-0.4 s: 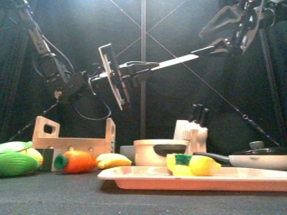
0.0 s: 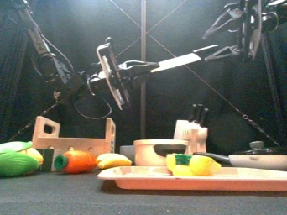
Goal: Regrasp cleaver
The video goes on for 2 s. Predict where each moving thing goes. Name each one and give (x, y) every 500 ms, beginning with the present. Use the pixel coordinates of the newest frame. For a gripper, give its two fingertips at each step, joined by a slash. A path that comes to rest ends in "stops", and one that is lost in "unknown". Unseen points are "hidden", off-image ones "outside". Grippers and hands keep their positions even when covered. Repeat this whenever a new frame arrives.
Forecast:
white cleaver with black handle: (180, 61) (181, 68) (179, 64) stops
left gripper: (159, 65)/(152, 72) (161, 71)/(154, 78) (160, 68)/(153, 75) stops
right gripper: (203, 38)/(205, 59) (205, 41)/(207, 64) (207, 45)/(209, 68) (208, 52)/(209, 60) (208, 52)/(209, 57)

